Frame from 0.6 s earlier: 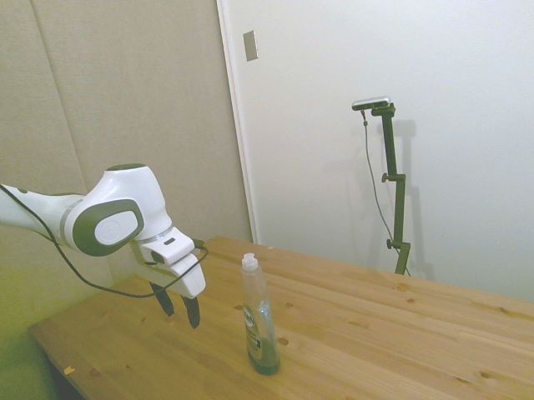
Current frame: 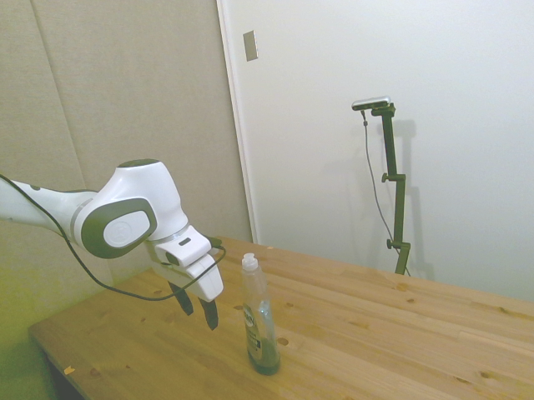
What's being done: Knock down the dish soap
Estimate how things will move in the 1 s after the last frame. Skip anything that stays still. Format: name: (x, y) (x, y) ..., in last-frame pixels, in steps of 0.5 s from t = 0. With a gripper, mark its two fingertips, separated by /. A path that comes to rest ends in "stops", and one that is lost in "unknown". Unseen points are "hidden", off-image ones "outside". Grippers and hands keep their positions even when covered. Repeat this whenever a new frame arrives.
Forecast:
gripper: (212, 323)/(191, 309) (227, 326)/(213, 315) (232, 318)/(228, 314)

